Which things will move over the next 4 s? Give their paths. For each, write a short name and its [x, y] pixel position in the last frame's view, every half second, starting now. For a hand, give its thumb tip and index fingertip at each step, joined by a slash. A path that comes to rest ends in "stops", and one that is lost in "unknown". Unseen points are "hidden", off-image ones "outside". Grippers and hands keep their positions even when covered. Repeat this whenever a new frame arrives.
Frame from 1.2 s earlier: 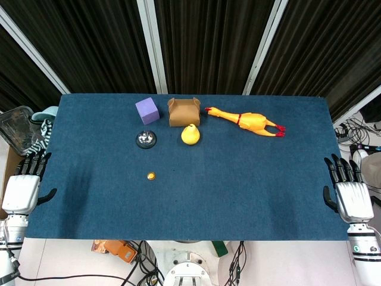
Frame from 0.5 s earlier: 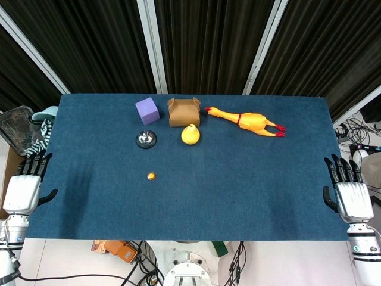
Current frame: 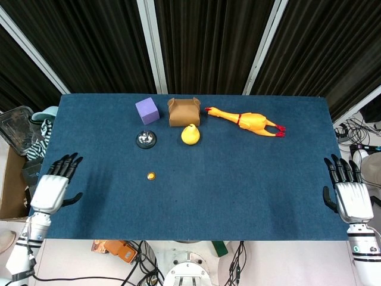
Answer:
small orange cap: [151, 176] [151, 176] [151, 176] [151, 176] [151, 176] [151, 176] [145, 173] [127, 160] [122, 149]
left robot hand: [82, 194]/[82, 157] [126, 190]/[134, 159] [141, 186]/[149, 163] [144, 184]/[151, 166] [148, 182]/[153, 170] [149, 180]/[152, 171] [143, 177]/[147, 168] [125, 165]/[129, 155] [120, 153]/[125, 143]

